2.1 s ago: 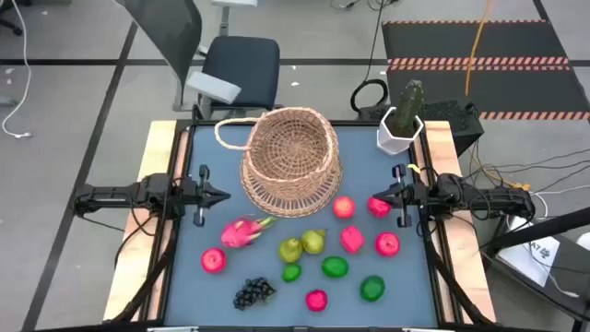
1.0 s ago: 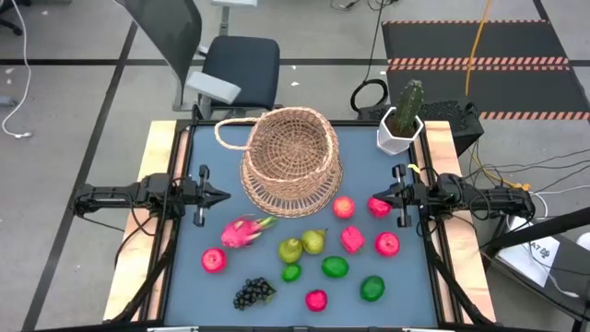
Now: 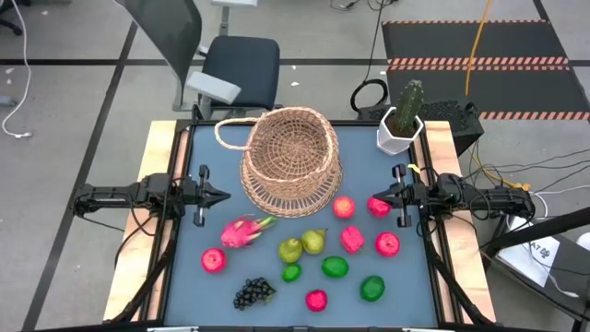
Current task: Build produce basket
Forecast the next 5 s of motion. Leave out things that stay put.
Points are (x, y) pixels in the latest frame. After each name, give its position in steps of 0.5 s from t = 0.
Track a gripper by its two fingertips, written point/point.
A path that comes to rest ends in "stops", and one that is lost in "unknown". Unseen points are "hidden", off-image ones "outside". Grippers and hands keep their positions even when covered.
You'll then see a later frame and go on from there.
robot's left gripper: (231, 196)/(231, 198) (231, 196)/(231, 198) (231, 196)/(231, 198) (231, 196)/(231, 198) (231, 198)/(231, 199) (228, 196)/(228, 196) (215, 183)/(215, 183) (222, 182)/(222, 182) (222, 176)/(222, 176) (217, 181)/(217, 181) (221, 222)/(221, 223)
robot's right gripper: (371, 198)/(371, 198) (371, 198)/(371, 198) (371, 198)/(371, 198) (371, 198)/(371, 198) (371, 198)/(371, 198) (371, 198)/(371, 198) (371, 195)/(371, 195) (371, 191)/(371, 191) (364, 187)/(364, 187) stops

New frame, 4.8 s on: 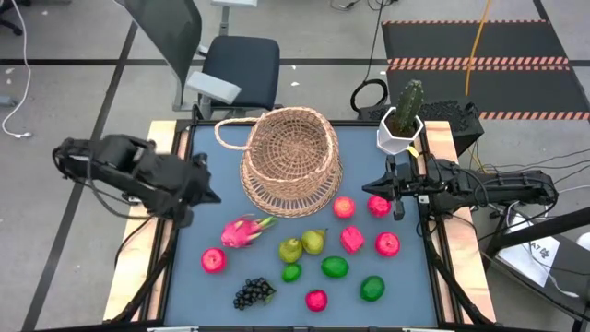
robot's left gripper: (222, 205)/(222, 205) (219, 239)/(219, 244) (211, 236)/(213, 257) (208, 237)/(213, 263) (213, 239)/(218, 264) (211, 241)/(218, 266) (211, 241)/(219, 265) (208, 244)/(216, 268) (206, 245)/(213, 269) (206, 243)/(214, 266) (207, 239)/(216, 262)

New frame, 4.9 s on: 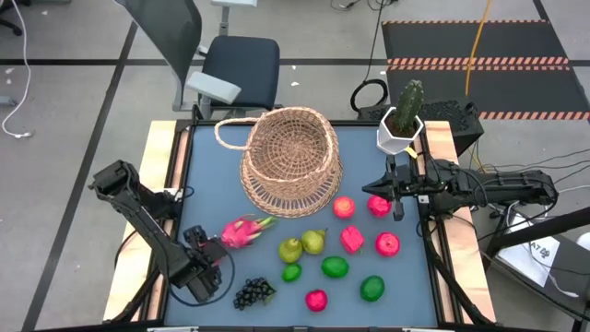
red pomegranate: (213, 258) (212, 256) (213, 250) hidden (211, 250) hidden hidden hidden hidden (218, 247) (227, 225)
robot's left gripper: (208, 241)/(217, 264) (204, 236)/(216, 257) (202, 236)/(212, 258) (195, 234)/(216, 246) (195, 236)/(219, 243) (194, 236)/(217, 244) (198, 240)/(220, 248) (199, 240)/(221, 247) (202, 242)/(223, 249) (203, 242)/(223, 250) (208, 243)/(226, 254)

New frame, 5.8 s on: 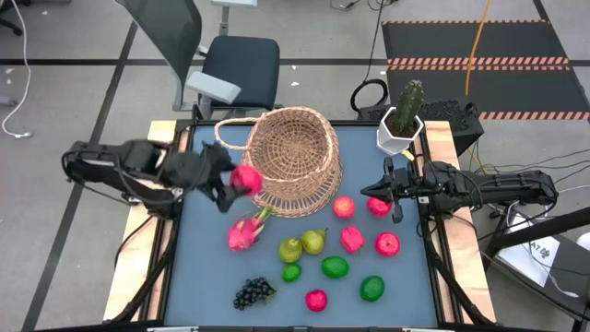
red pomegranate: (245, 180) (260, 125) (283, 121) (289, 135) (290, 144) (290, 151) (289, 158) (287, 160) stops
robot's left gripper: (243, 165)/(253, 185) (255, 111)/(268, 133) (278, 111)/(289, 132) (286, 124)/(295, 143) (289, 131)/(298, 150) (286, 140)/(294, 158) (285, 145)/(293, 163) (283, 147)/(291, 165) (283, 148)/(292, 167) (283, 146)/(292, 165) (282, 141)/(292, 161)

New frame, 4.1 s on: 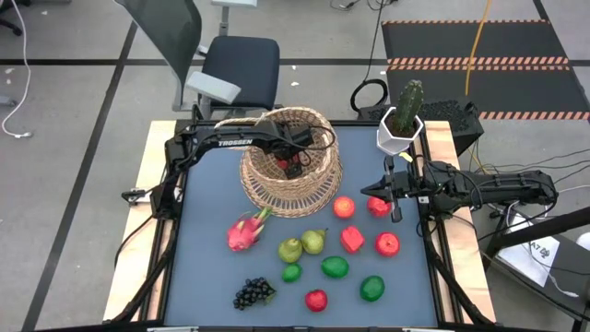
robot's left gripper: (283, 148)/(292, 167) (282, 144)/(292, 163) (281, 140)/(292, 160) (271, 129)/(284, 153) (264, 136)/(278, 159) (251, 144)/(264, 168) (251, 151)/(262, 176) stops
robot's right gripper: (360, 191)/(360, 191) (360, 191)/(360, 191) (360, 191)/(360, 191) (359, 186)/(359, 186) (351, 194)/(351, 192) (355, 202)/(356, 197) (368, 195)/(369, 187) (368, 182)/(370, 174) (376, 194)/(377, 179) (354, 207)/(357, 190) (346, 218)/(350, 198)

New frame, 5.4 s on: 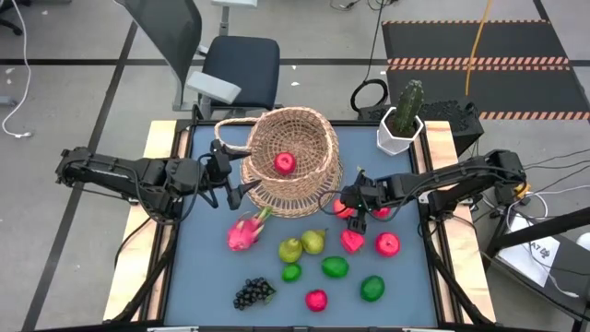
red-orange apple: (344, 207) (344, 207) (344, 208) (343, 210) (343, 211) (343, 209) (337, 206) (326, 202) (313, 180) (301, 146) (282, 128)
robot's right gripper: (343, 218)/(348, 199) (340, 217)/(346, 195) (338, 218)/(344, 197) (338, 221)/(343, 199) (339, 222)/(343, 200) (339, 219)/(343, 200) (331, 217)/(335, 197) (320, 215)/(322, 192) (309, 192)/(311, 166) (295, 158)/(301, 135) (272, 136)/(281, 115)

